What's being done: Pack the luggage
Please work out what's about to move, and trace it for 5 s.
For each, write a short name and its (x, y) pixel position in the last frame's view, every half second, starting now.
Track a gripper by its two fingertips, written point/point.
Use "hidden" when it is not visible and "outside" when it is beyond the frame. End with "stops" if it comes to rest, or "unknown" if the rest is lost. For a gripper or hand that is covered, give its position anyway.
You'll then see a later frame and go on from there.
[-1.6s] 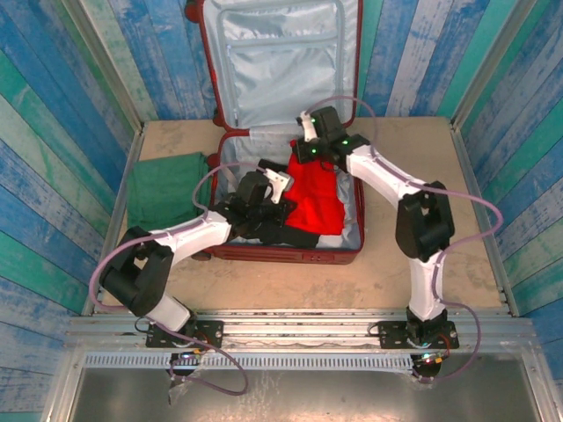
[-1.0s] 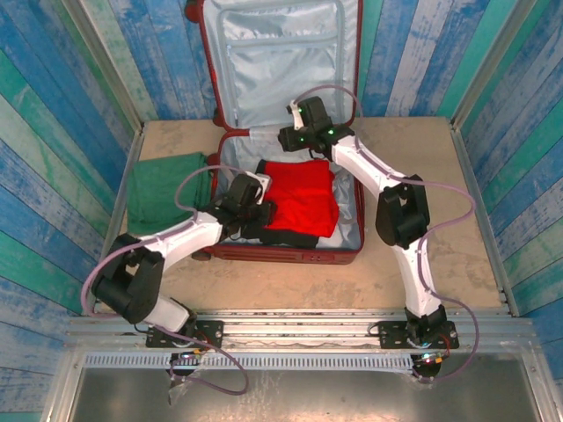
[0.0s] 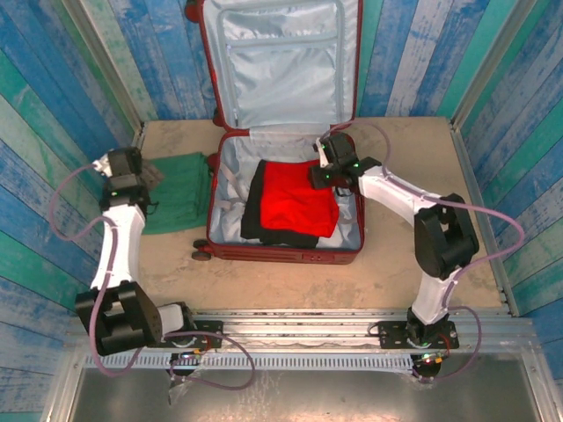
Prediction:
green folded garment: (168, 193) (168, 193) (168, 193) (168, 193) (168, 193) (168, 193) (168, 193) (169, 193) (172, 189) (172, 186) (163, 180)
robot's left gripper: (125, 192)/(149, 170) (129, 196)/(154, 180) (147, 229)/(167, 211) (124, 226)/(144, 206) (112, 226)/(131, 204) (122, 228)/(140, 206) (126, 230)/(144, 208) (135, 224)/(143, 209) (144, 213)/(146, 208) (137, 183)/(140, 178) (130, 162)/(134, 158)
robot's right gripper: (309, 177)/(324, 174) (328, 170)/(348, 169) (347, 168)/(369, 166) (347, 170)/(369, 168) (357, 154)/(381, 153) (362, 162)/(387, 161) (362, 163)/(387, 162) (364, 162)/(387, 162) (373, 162)/(396, 161) (377, 159)/(398, 159) (382, 164)/(402, 164)

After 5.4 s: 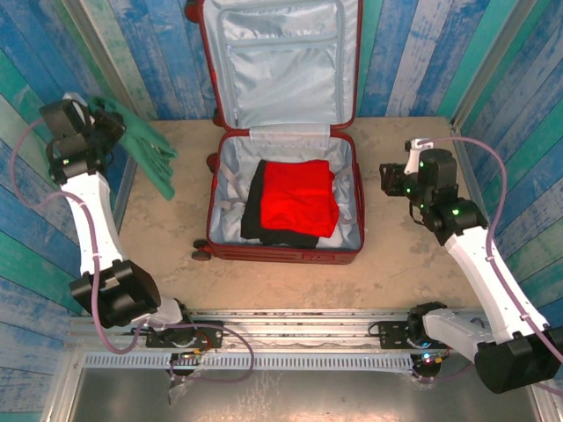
green folded garment: (140, 142) (200, 102) (258, 110) (309, 126) (327, 127) (331, 135) (328, 148) (305, 178) (294, 190) stops
robot's left gripper: (116, 121)/(119, 116) (168, 70)/(171, 65) (257, 70)/(261, 66) (289, 99)/(292, 94) (306, 100)/(310, 95) (315, 105)/(318, 101) (310, 124)/(314, 119) (281, 167)/(285, 163) (235, 180)/(263, 164) (208, 163)/(239, 155) (212, 169)/(240, 163)
robot's right gripper: (382, 166)/(401, 167) (383, 166)/(401, 167) (393, 168)/(412, 169) (406, 172)/(426, 173) (409, 173)/(429, 175) (410, 173)/(430, 174) (408, 173)/(428, 174) (391, 173)/(408, 174) (363, 173)/(381, 173) (334, 156)/(356, 152) (343, 64)/(369, 54)

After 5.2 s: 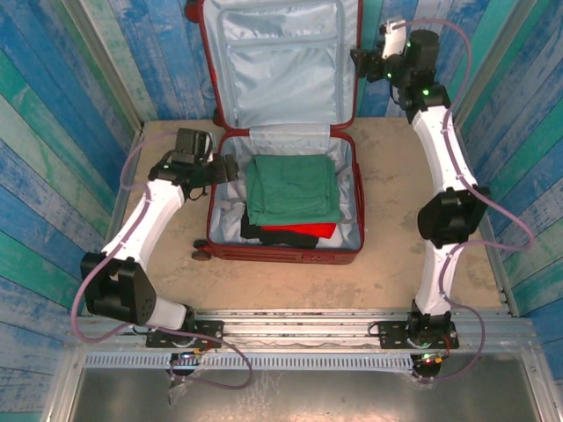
red hard-shell suitcase: (283, 130) (283, 130) (282, 130) (280, 130) (279, 132) (278, 160) (278, 180) (278, 183) (284, 183) (308, 178) (335, 172)
robot's left gripper: (208, 173)/(236, 167) (210, 182)/(236, 176) (210, 195)/(231, 189) (217, 215)/(228, 209) (219, 210)/(227, 205) (189, 211)/(209, 197) (135, 215)/(165, 195) (137, 167)/(165, 157) (185, 192)/(196, 190) (224, 203)/(235, 202) (264, 192)/(280, 193)
robot's right gripper: (352, 52)/(376, 45) (343, 66)/(360, 62) (338, 51)/(350, 46) (346, 55)/(347, 55) (352, 76)/(353, 76) (357, 130)/(383, 125) (407, 182)/(435, 191) (354, 188)/(378, 185) (389, 190)/(417, 188) (386, 196)/(413, 194) (372, 208)/(389, 208)

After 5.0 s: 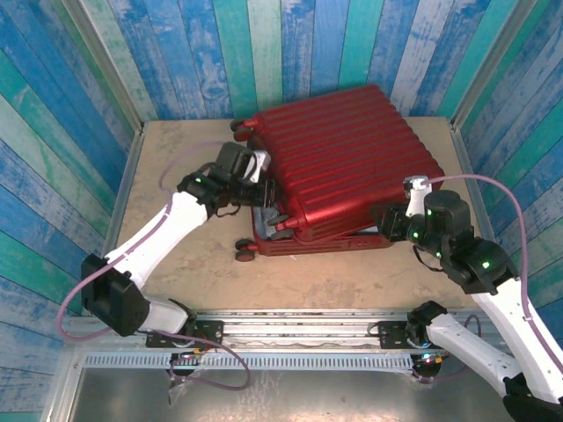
red hard-shell suitcase: (335, 172) (332, 172) (332, 172) (325, 174) (343, 171) (371, 165) (386, 156) (393, 153) (393, 152) (393, 152) (360, 150)
robot's left gripper: (264, 193)/(281, 195) (208, 186)/(226, 183) (232, 220)/(242, 217) (247, 230)/(254, 227) (273, 237)/(280, 236) (361, 238)/(373, 232) (280, 214)/(305, 214) (251, 133)/(280, 137) (282, 146)/(305, 157) (302, 152)/(312, 157) (297, 155)/(309, 160)
robot's right gripper: (372, 208)/(389, 207) (431, 181)/(453, 187) (429, 163)/(441, 167) (408, 182)/(417, 183) (413, 236)/(413, 236) (426, 238)/(431, 240) (406, 222)/(435, 229) (396, 214)/(422, 219) (407, 212)/(430, 216) (410, 210)/(430, 214) (408, 209)/(428, 211)

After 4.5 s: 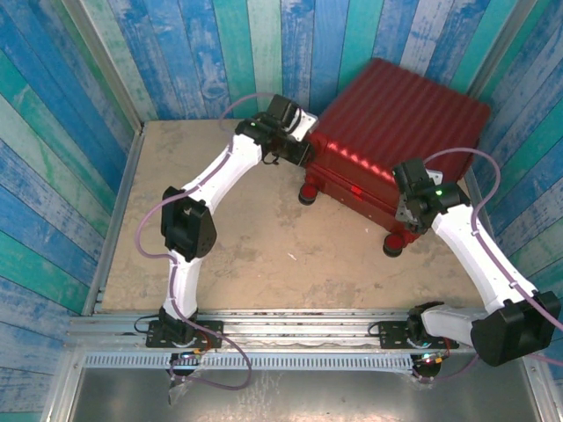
red hard-shell suitcase: (393, 152) (360, 150) (328, 148) (320, 148) stops
robot's left gripper: (302, 152)/(312, 157) (296, 155)/(309, 160) (253, 177)/(268, 179) (247, 197)/(264, 199) (251, 179)/(283, 190) (211, 171)/(236, 186) (220, 185)/(236, 197) (219, 181)/(236, 195) (215, 178)/(234, 189) (227, 179)/(242, 197) (244, 192)/(252, 209)
robot's right gripper: (410, 210)/(430, 214) (407, 209)/(428, 211) (373, 198)/(391, 195) (371, 195)/(387, 189) (378, 181)/(398, 175) (373, 169)/(394, 162) (303, 188)/(328, 177) (250, 214)/(278, 201) (254, 208)/(278, 199) (268, 203)/(283, 196) (275, 200)/(290, 192)

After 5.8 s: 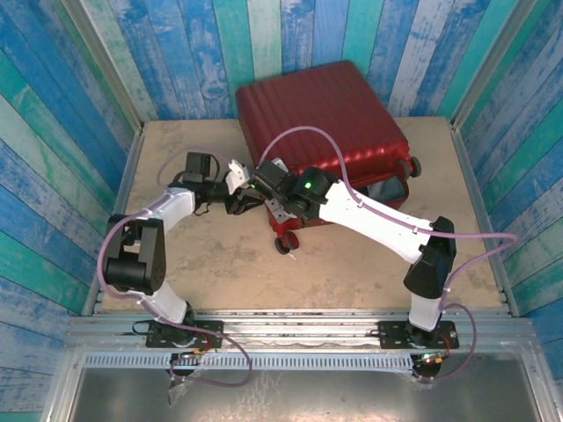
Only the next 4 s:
red hard-shell suitcase: (323, 149) (324, 149) (324, 153) (323, 157) (323, 160) (322, 160) (319, 161) (282, 158) (266, 157)
robot's left gripper: (258, 187)/(263, 202) (265, 197)/(266, 200) (270, 209)/(271, 209) (276, 225)/(276, 226) (292, 242)/(292, 242) (298, 245)/(298, 245) (304, 244)/(305, 244) (345, 263)/(349, 268) (298, 239)/(329, 257)
robot's right gripper: (279, 204)/(293, 194) (280, 204)/(295, 195) (284, 214)/(298, 204) (289, 224)/(303, 213) (296, 230)/(310, 220) (293, 236)/(307, 226) (284, 239)/(298, 229) (235, 231)/(250, 223) (232, 211)/(253, 194)

